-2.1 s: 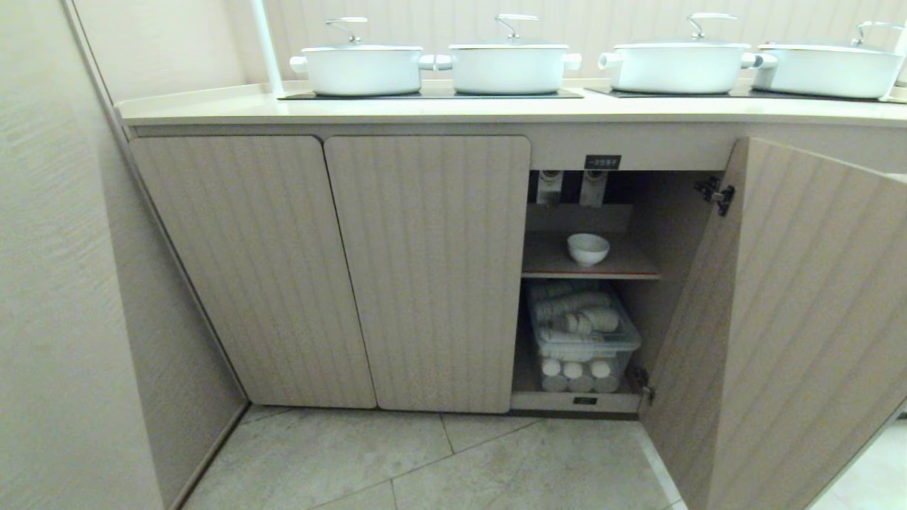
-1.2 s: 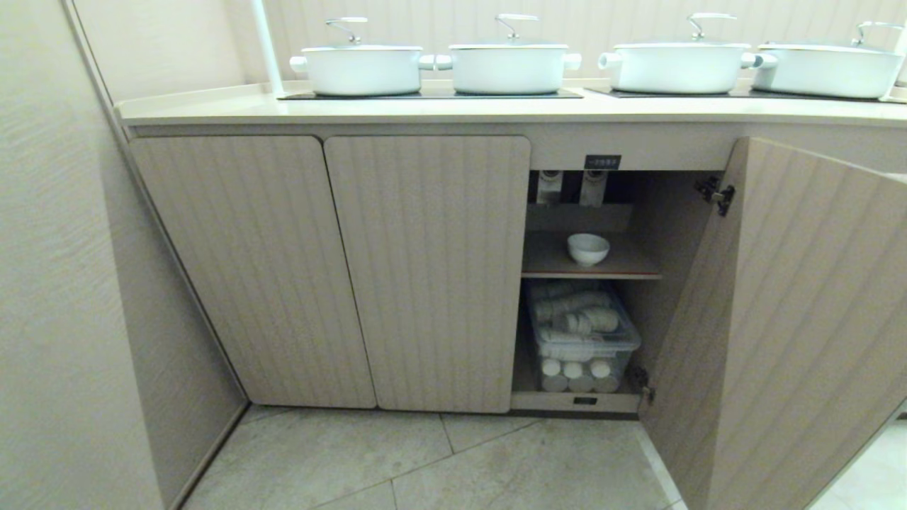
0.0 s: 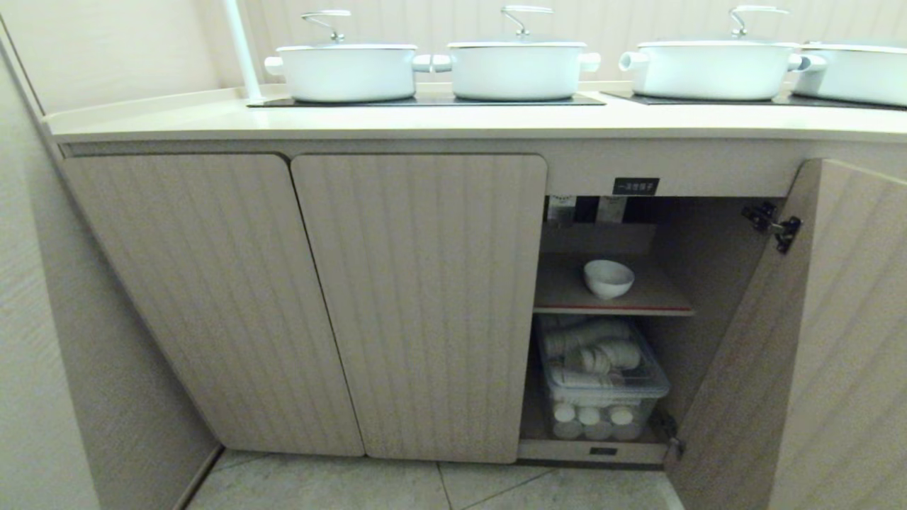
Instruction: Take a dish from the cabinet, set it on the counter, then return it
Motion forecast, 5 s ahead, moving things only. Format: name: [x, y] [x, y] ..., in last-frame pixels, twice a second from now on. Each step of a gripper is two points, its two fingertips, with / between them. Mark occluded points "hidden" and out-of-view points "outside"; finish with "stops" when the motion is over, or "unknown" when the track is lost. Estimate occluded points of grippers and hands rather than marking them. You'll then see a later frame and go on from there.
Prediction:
small white bowl: [608, 278] [627, 302] [639, 319] stops
robot's right gripper: outside outside outside outside outside outside outside outside outside outside [810, 388]/[813, 387]

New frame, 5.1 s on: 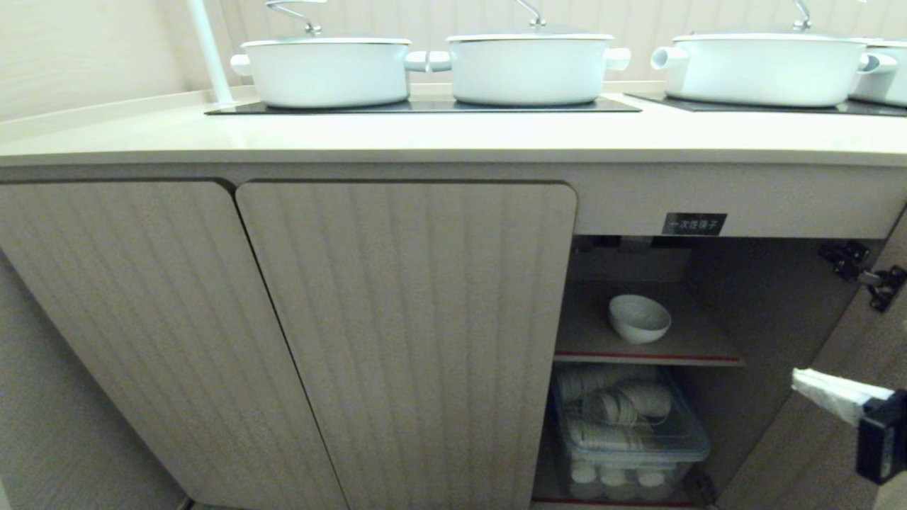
robot's right gripper: [792, 385]/[795, 383] [724, 407]/[727, 406] [709, 401]/[711, 400] [701, 380]/[703, 380] [694, 361]/[696, 361] [688, 342]/[690, 342] [685, 329]/[687, 329] [686, 321]/[688, 322] [680, 317]/[682, 317] [678, 318]/[682, 320] [660, 313]/[697, 322]

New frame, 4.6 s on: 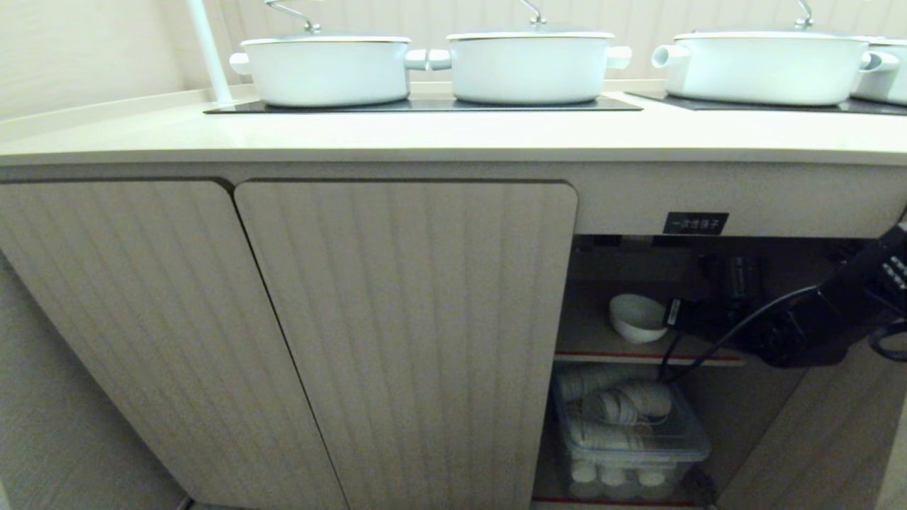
robot's right gripper: [674, 318]/[686, 321] [658, 312]/[698, 323] [653, 306]/[703, 320] [651, 303]/[705, 318] [650, 301]/[705, 317] [645, 299]/[699, 313] [642, 304]/[695, 317] [641, 305]/[694, 318] [638, 307]/[690, 319] stops

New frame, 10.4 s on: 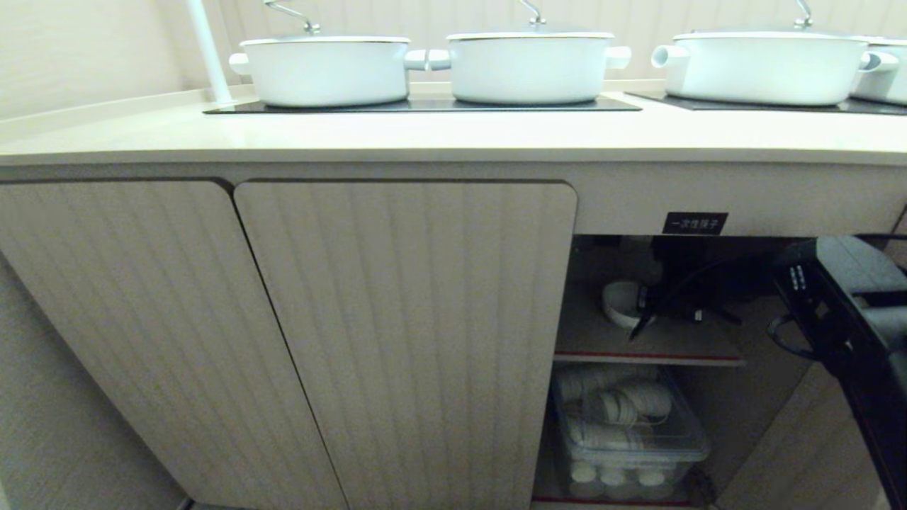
small white bowl: [631, 305] [629, 306] [628, 308] [626, 309] [625, 310] [628, 305] [632, 315] [632, 331] [636, 340] [642, 354] [655, 376]
robot's right gripper: [653, 313]/[660, 314] [653, 312]/[658, 313] [654, 316]/[659, 316] [648, 316]/[653, 317] [649, 313]/[654, 314] [655, 308]/[659, 309] [660, 319]/[664, 320] [659, 335]/[664, 337] [665, 345]/[670, 346] [670, 358]/[675, 359] [686, 378]/[691, 379]

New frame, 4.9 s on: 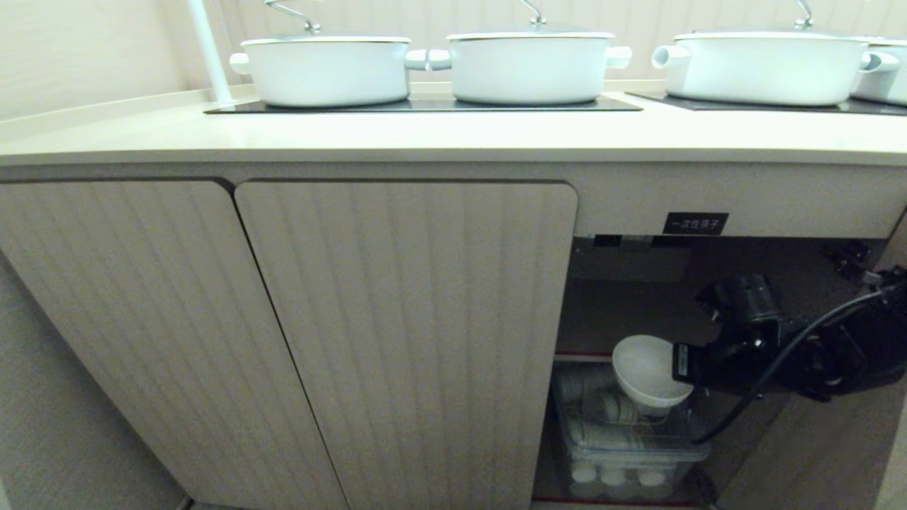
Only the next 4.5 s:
small white bowl: [653, 373] [669, 395] [697, 423] [729, 453] [752, 484] [778, 509] [773, 509] stops
robot's right gripper: [683, 375]/[688, 376] [699, 399]/[706, 400] [725, 416]/[732, 417] [765, 455]/[773, 456] [794, 494]/[801, 496] outside outside outside stops

